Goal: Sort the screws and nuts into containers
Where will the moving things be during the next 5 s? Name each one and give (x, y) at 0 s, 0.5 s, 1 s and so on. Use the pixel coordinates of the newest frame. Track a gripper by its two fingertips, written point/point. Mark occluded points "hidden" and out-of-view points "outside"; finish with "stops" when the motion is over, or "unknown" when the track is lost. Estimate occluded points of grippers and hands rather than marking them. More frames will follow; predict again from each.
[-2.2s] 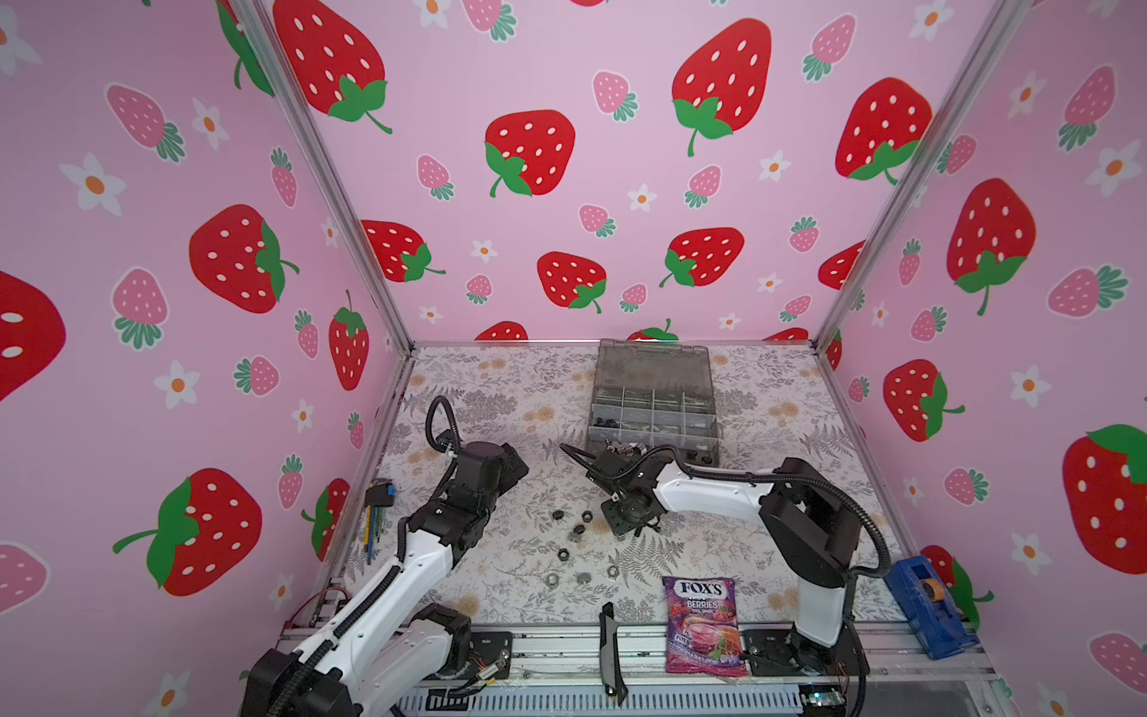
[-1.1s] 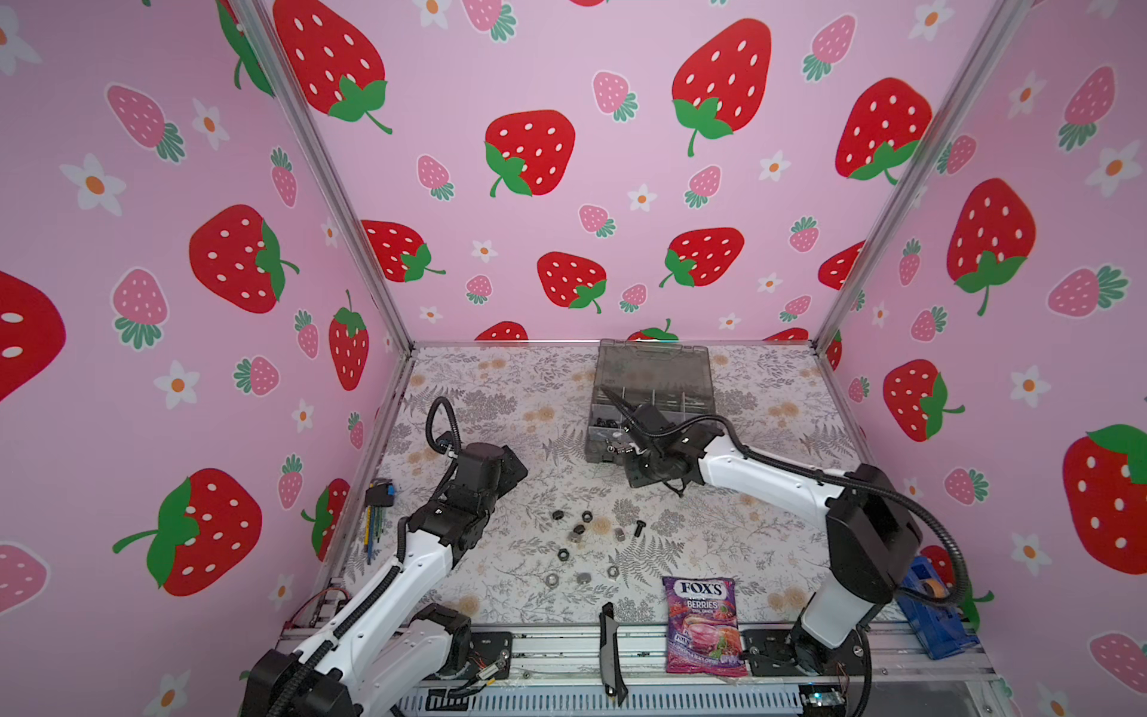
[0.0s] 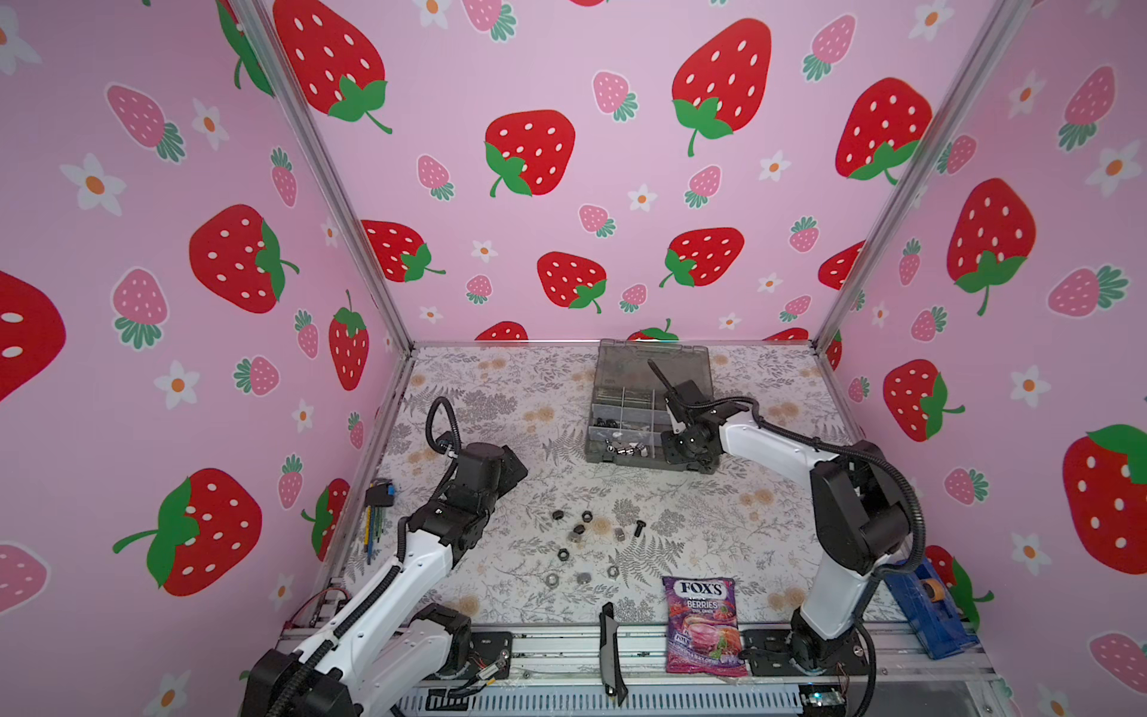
robot's right gripper: (674, 452)/(678, 452) (669, 452)/(682, 451) (655, 451)/(672, 450) (612, 523)/(628, 516) (614, 540)/(625, 534) (619, 534)/(624, 531) (638, 454)/(643, 454) (666, 436)/(670, 436) (683, 428)/(687, 428) (674, 428)/(679, 428) (666, 421)/(671, 420)

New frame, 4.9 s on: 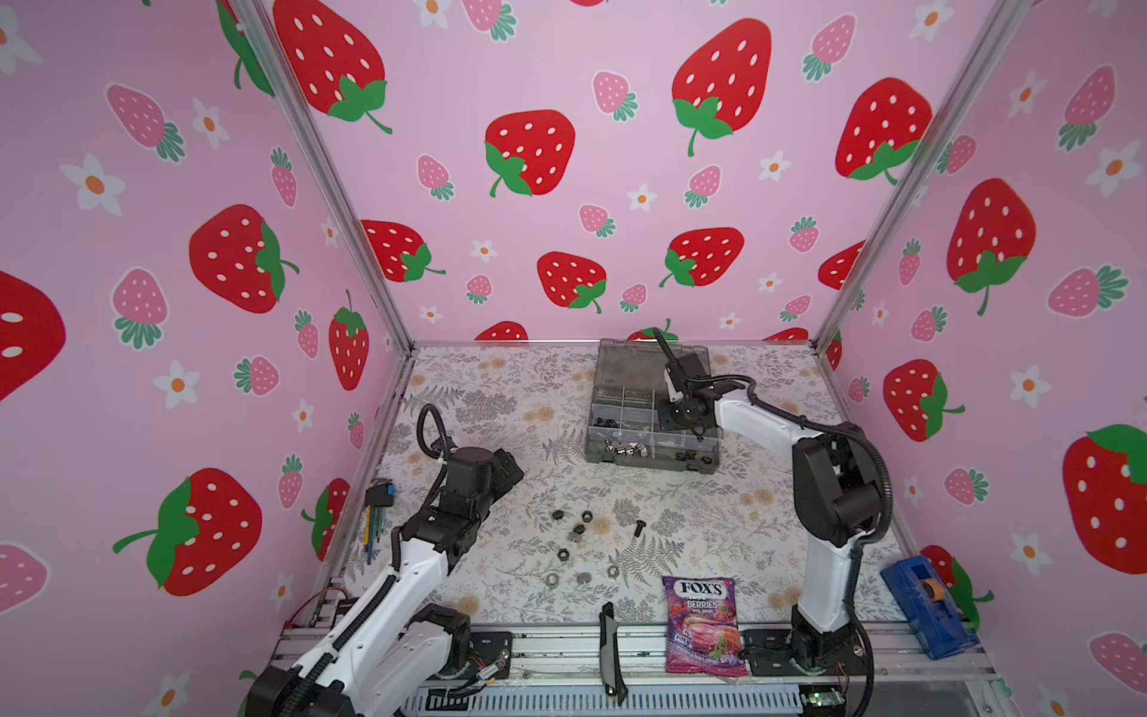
robot's right gripper: (667, 417)/(671, 417) (661, 424)/(676, 423) (646, 450)/(668, 447) (625, 512)/(654, 505) (635, 531)/(661, 524) (642, 532)/(647, 531) (642, 515)/(645, 514) (667, 451)/(670, 450) (664, 447)/(671, 446) (661, 443)/(674, 441) (627, 442)/(640, 439)

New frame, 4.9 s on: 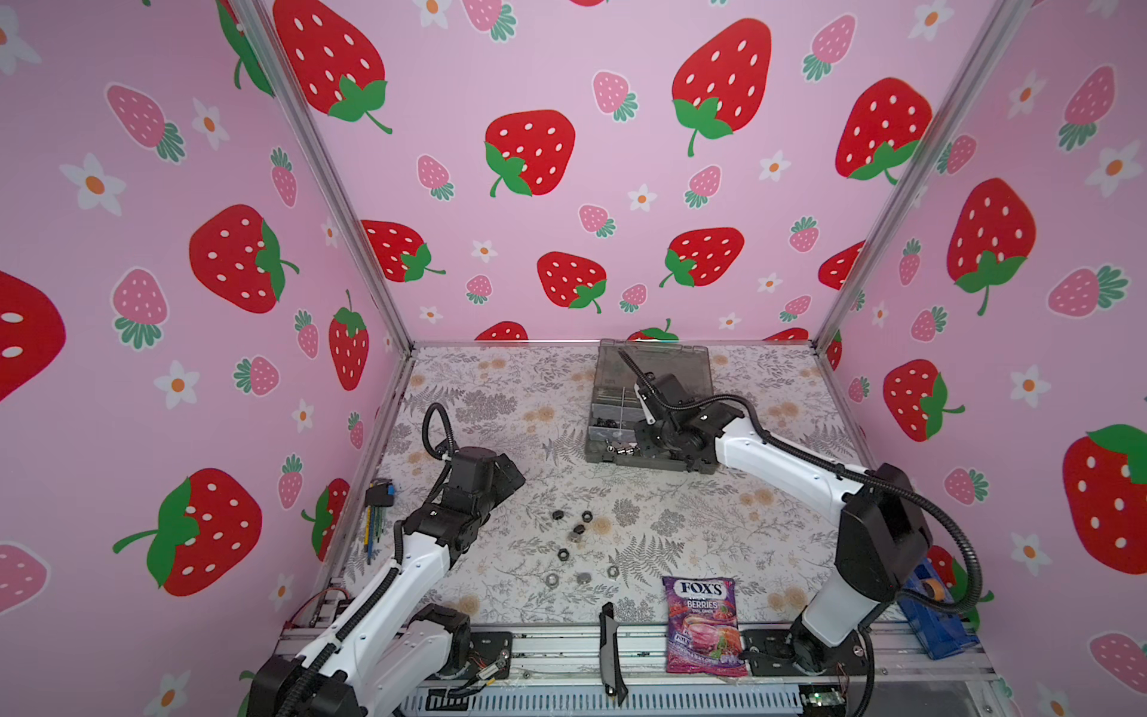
silver nut: (573, 538) (573, 538) hidden hidden hidden hidden hidden hidden hidden hidden (658, 427)
robot's left gripper: (476, 491)/(511, 464) (471, 495)/(505, 465) (462, 506)/(495, 473) stops
robot's right gripper: (638, 435)/(651, 432) (584, 501)/(595, 492) (578, 546)/(587, 535) (579, 550)/(586, 540) (569, 542)/(576, 533) (571, 537)/(574, 533) (613, 449)/(617, 447) (663, 420)/(668, 420) (658, 411)/(662, 411) (657, 415)/(667, 415) (664, 417)/(677, 417)

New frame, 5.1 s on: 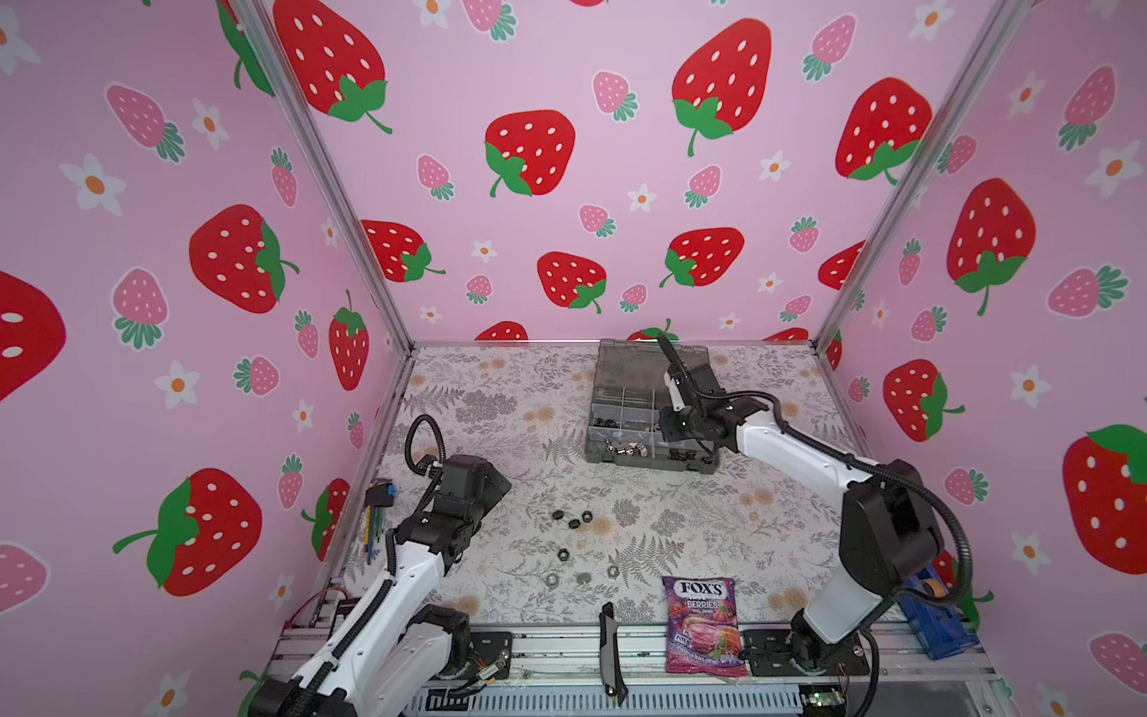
robot's left gripper: (463, 507)/(495, 473) (463, 507)/(494, 473) (460, 510)/(492, 476) (459, 510)/(491, 476) (458, 510)/(490, 476) (458, 511)/(489, 476) (459, 511)/(490, 477) (464, 508)/(496, 475) (476, 502)/(509, 471) (479, 501)/(511, 471) (492, 502)/(529, 478)
robot's right gripper: (658, 424)/(672, 423) (621, 516)/(636, 506) (611, 568)/(623, 554) (607, 580)/(618, 564) (612, 576)/(619, 565) (615, 565)/(621, 558) (623, 512)/(630, 507) (663, 422)/(671, 421) stops

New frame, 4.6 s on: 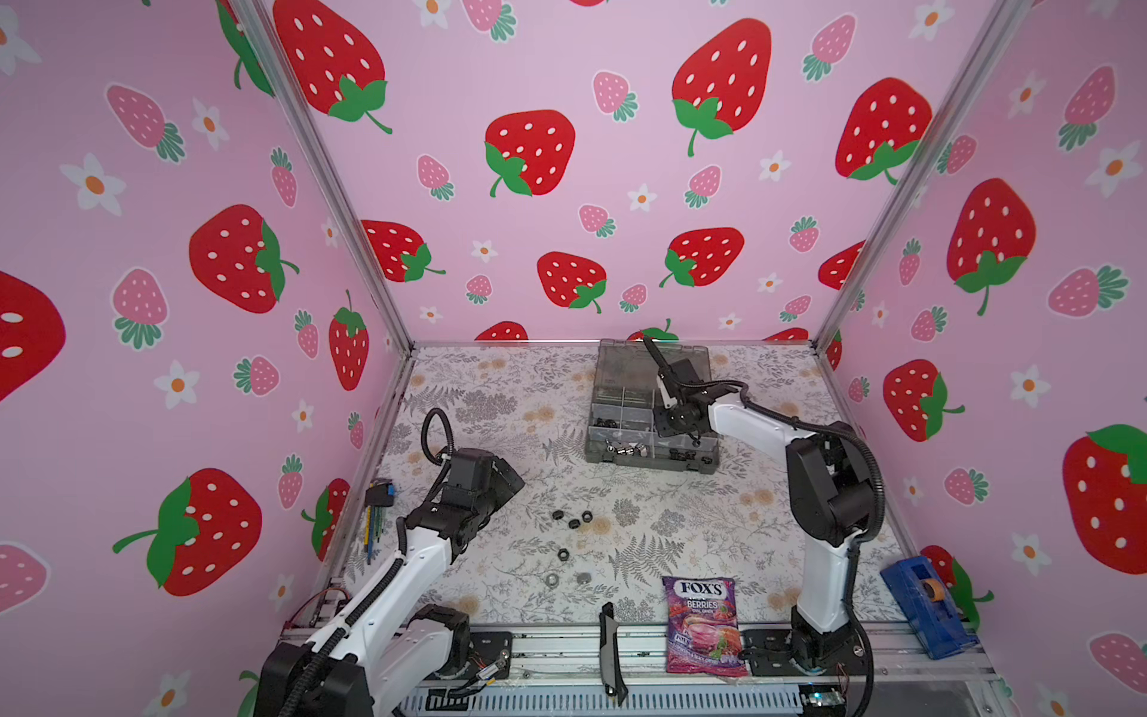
robot's left gripper: (480, 501)/(513, 471) (494, 507)/(532, 484) (490, 542)/(527, 514) (475, 546)/(510, 514) (470, 551)/(506, 519) (470, 551)/(505, 518) (473, 545)/(511, 516) (489, 513)/(527, 489) (495, 499)/(535, 479) stops
robot's right gripper: (662, 423)/(672, 421) (664, 422)/(680, 420) (621, 506)/(638, 495) (609, 577)/(620, 558) (591, 592)/(599, 571) (583, 588)/(588, 575) (590, 561)/(592, 557) (643, 449)/(647, 448) (672, 415)/(676, 415) (665, 422)/(669, 422) (661, 422)/(675, 422)

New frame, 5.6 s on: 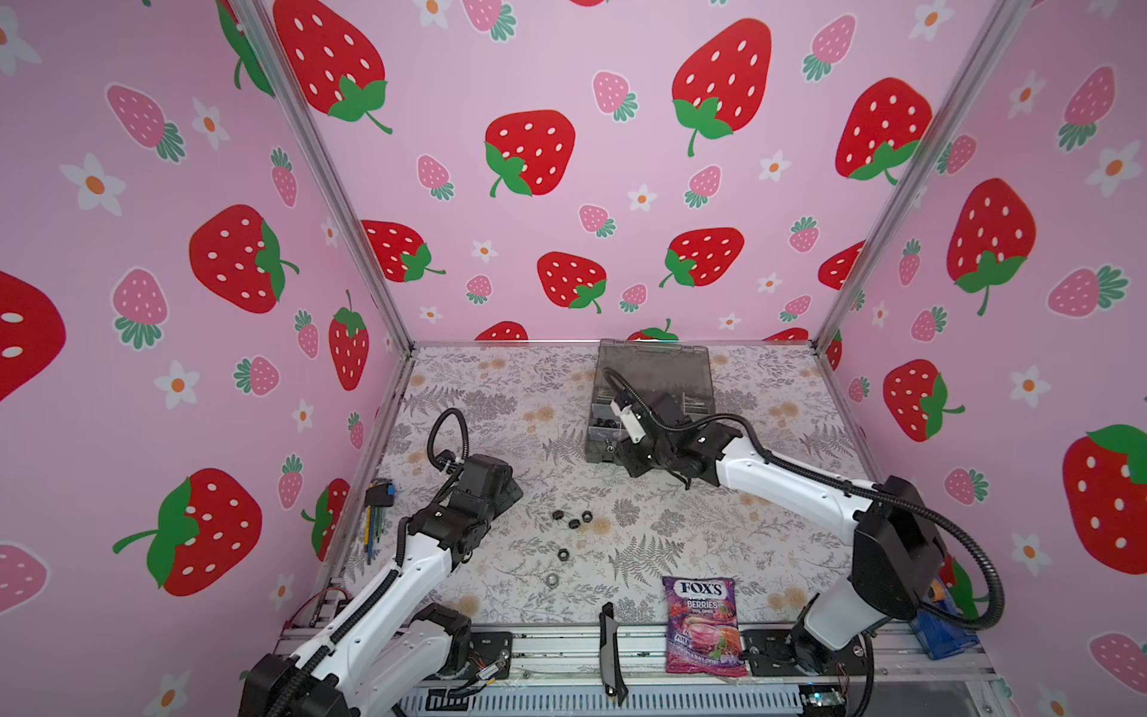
robot's left gripper: (468, 508)/(505, 480) (440, 517)/(474, 483) (431, 520)/(464, 484) (431, 520)/(463, 483) (433, 517)/(464, 480) (435, 515)/(467, 479) (436, 514)/(467, 477) (437, 513)/(468, 477) (439, 512)/(470, 476) (456, 506)/(488, 474) (504, 509)/(543, 490)
robot's right gripper: (616, 452)/(630, 446) (566, 553)/(576, 537) (553, 584)/(560, 563) (551, 605)/(557, 581) (551, 600)/(556, 579) (547, 595)/(553, 577) (548, 593)/(553, 577) (549, 587)/(553, 576) (564, 514)/(571, 506) (627, 435)/(636, 432) (673, 407)/(683, 407)

